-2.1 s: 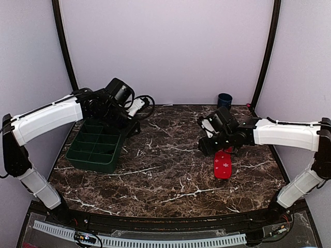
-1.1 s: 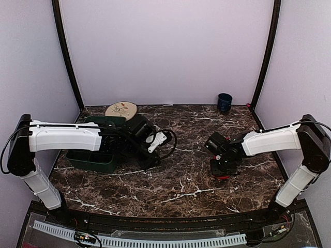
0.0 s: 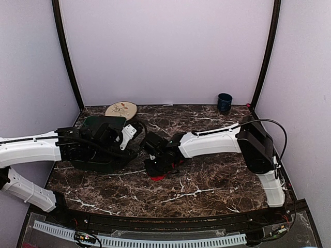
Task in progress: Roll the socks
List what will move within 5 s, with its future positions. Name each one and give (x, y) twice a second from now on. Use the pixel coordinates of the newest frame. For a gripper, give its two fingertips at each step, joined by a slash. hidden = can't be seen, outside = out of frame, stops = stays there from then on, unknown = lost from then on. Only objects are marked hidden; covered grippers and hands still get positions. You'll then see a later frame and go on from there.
robot's left gripper: (131, 149)/(137, 155) (130, 148)/(137, 155) (127, 144)/(136, 150) (121, 144)/(130, 149) (119, 147)/(128, 151) (120, 147)/(129, 152) (129, 158)/(135, 165) (140, 169)/(144, 177) (146, 175)/(149, 184) (153, 176)/(154, 179) (153, 178)/(154, 184)
robot's right gripper: (149, 173)/(154, 172) (151, 162)/(160, 158) (153, 177)/(162, 170) (149, 181)/(157, 174) (151, 180)/(157, 174) (153, 179)/(155, 177) (154, 183)/(156, 183) (158, 183)/(159, 183) (159, 181)/(160, 181) stops

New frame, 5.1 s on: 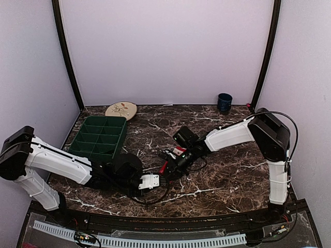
robot's left gripper: (153, 180)/(154, 187) (155, 172)/(156, 179) (151, 176)/(152, 184) (153, 180)/(152, 187) (158, 178)/(158, 185) (156, 176)/(156, 182) (157, 174)/(157, 181) (158, 180)/(158, 187) (161, 179)/(161, 186) (161, 183)/(161, 184) (162, 186)/(162, 187)
robot's right gripper: (161, 181)/(162, 181) (162, 183)/(163, 183) (163, 181)/(163, 182) (162, 181)/(163, 182) (162, 182)/(163, 182) (163, 183)/(164, 183) (164, 183)/(164, 183) (165, 184)/(166, 184) (165, 184)/(166, 185) (165, 185)/(166, 185) (166, 185)/(170, 186)

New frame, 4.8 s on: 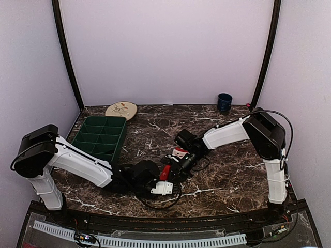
robot's left gripper: (162, 184)/(162, 185) (163, 188)/(163, 189) (163, 188)/(163, 189) (165, 191)/(165, 192) (166, 192)/(166, 193) (169, 189)/(169, 189) (168, 186)/(168, 187) stops
robot's right gripper: (166, 185)/(168, 185) (166, 183)/(171, 184) (171, 182)/(177, 183) (175, 180)/(182, 181) (188, 177)/(196, 177) (192, 181)/(200, 176) (191, 190)/(197, 182) (177, 194)/(181, 181) (173, 192)/(176, 177) (175, 189)/(177, 173) (172, 189)/(174, 173)

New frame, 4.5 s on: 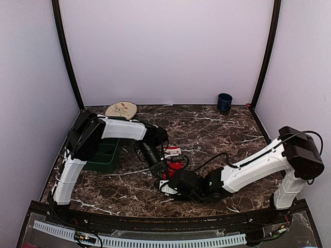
robot's left gripper: (168, 184)/(168, 184) (168, 184)/(168, 184) (168, 184)/(168, 184) (168, 184)/(168, 184) (167, 182)/(168, 183) (162, 176)/(164, 178) (157, 170)/(160, 172) (148, 168)/(151, 171) (154, 168)/(157, 174) (154, 170)/(157, 179) (164, 177)/(165, 189)
robot's right gripper: (175, 189)/(177, 173) (172, 189)/(174, 173) (175, 185)/(176, 175) (175, 184)/(175, 181) (175, 183)/(175, 182) (174, 183)/(174, 182) (175, 184)/(175, 183) (172, 181)/(172, 181) (172, 189)/(173, 189) stops

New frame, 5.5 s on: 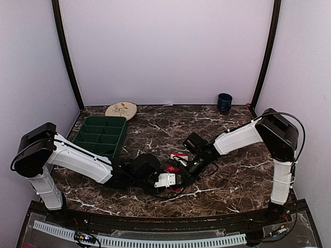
robot's left gripper: (166, 176)/(167, 186) (167, 182)/(167, 189) (168, 183)/(168, 188) (169, 188)/(169, 190) (169, 189)/(169, 190) (171, 189)/(171, 190) (172, 187)/(173, 188) (172, 187)/(172, 187) (172, 186)/(172, 187) stops
robot's right gripper: (174, 189)/(174, 189) (174, 188)/(174, 188) (174, 188)/(174, 188) (175, 188)/(178, 188) (182, 184)/(187, 185) (195, 179)/(201, 177) (193, 185)/(199, 178) (187, 193)/(190, 183) (180, 194)/(182, 182) (176, 190)/(178, 179) (176, 185)/(177, 179)

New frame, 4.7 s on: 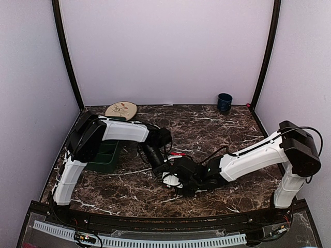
red Christmas socks: (175, 171) (174, 170) (174, 170) (176, 169) (178, 170) (180, 171) (182, 173) (183, 177) stops
robot's left gripper: (171, 185)/(171, 186) (170, 184)/(170, 184) (171, 183)/(171, 183) (169, 180)/(170, 181) (162, 172)/(164, 174) (155, 167)/(157, 170) (163, 172)/(165, 179) (166, 173)/(168, 182) (172, 175)/(172, 185) (175, 183)/(174, 192) (175, 181)/(174, 190)
robot's right gripper: (177, 189)/(179, 177) (176, 185)/(177, 180) (177, 185)/(178, 184) (177, 185)/(178, 184) (178, 185)/(178, 184) (180, 185)/(180, 185) (180, 186)/(180, 185) (182, 190)/(183, 190) stops

